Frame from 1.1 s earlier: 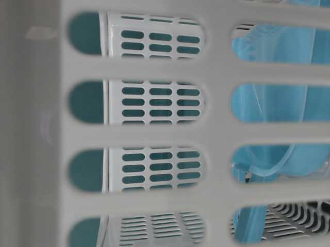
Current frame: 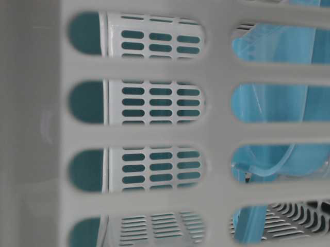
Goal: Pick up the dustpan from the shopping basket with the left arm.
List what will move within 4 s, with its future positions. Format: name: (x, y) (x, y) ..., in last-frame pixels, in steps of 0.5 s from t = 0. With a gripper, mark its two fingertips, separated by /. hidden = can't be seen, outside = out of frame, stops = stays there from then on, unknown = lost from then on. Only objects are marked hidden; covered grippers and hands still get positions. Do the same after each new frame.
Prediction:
blue plastic dustpan: (288, 98) (288, 98) (288, 98) (288, 98) (196, 122) hidden hidden hidden (64, 95)
black robot gripper: outside outside outside (300, 224)/(299, 210) (210, 212)/(212, 188) outside outside outside (79, 187)/(73, 173)

